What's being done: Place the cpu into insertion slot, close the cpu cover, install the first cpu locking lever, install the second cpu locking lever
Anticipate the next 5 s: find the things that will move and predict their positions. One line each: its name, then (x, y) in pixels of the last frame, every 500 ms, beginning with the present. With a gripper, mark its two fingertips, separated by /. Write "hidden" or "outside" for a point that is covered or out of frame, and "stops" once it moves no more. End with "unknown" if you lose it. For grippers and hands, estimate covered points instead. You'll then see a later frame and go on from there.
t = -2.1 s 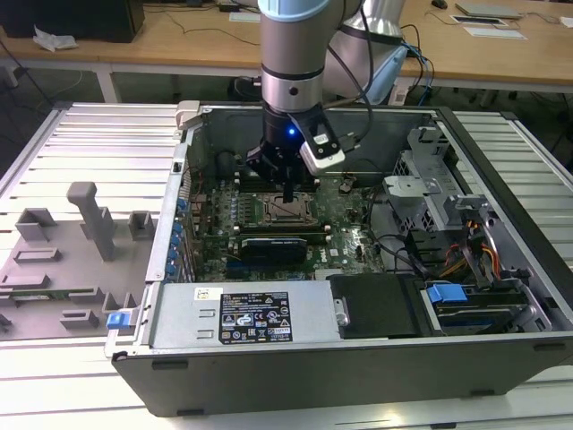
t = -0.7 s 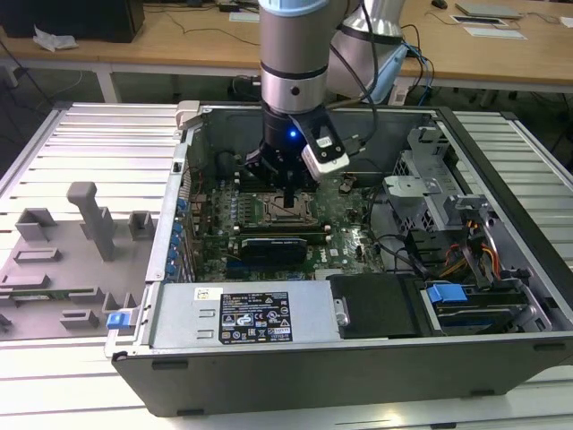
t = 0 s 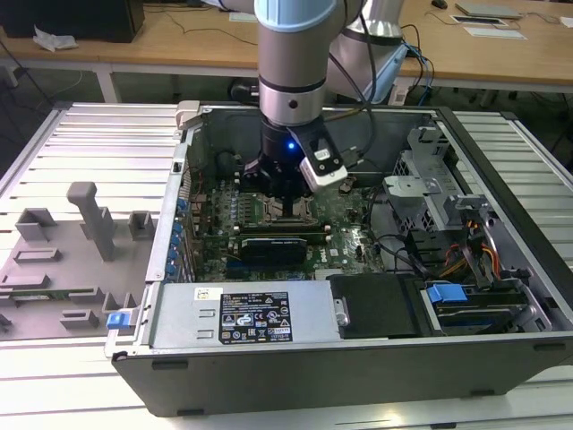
gripper: (288, 212)/(288, 212) (285, 215)/(285, 215) (282, 217)/(281, 217) (281, 217)/(281, 217) (280, 218)/(280, 218) (275, 218)/(275, 218) (272, 221)/(272, 221) (269, 220)/(269, 220) (265, 219)/(264, 219) stops

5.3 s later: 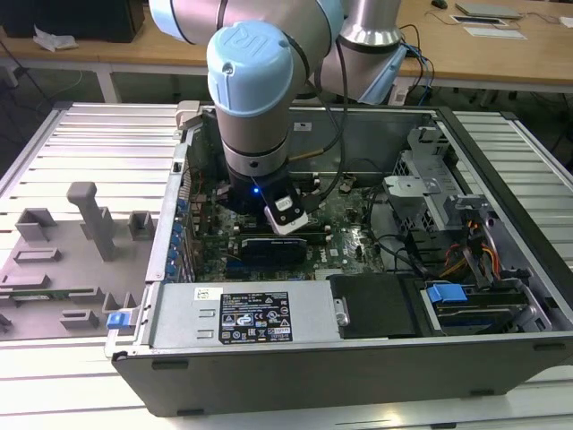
metal cpu socket cover: (257, 206) (262, 205) (266, 205) (271, 204) (276, 203) (280, 205) (284, 207) stops
gripper: (262, 221)/(262, 221) (262, 220)/(262, 220) (263, 212)/(262, 212) (264, 207)/(263, 207) (269, 209)/(268, 209) (277, 211)/(277, 211) (283, 210)/(283, 210) (288, 207)/(287, 207) (290, 201)/(290, 201) (290, 196)/(289, 196) (290, 194)/(290, 194)

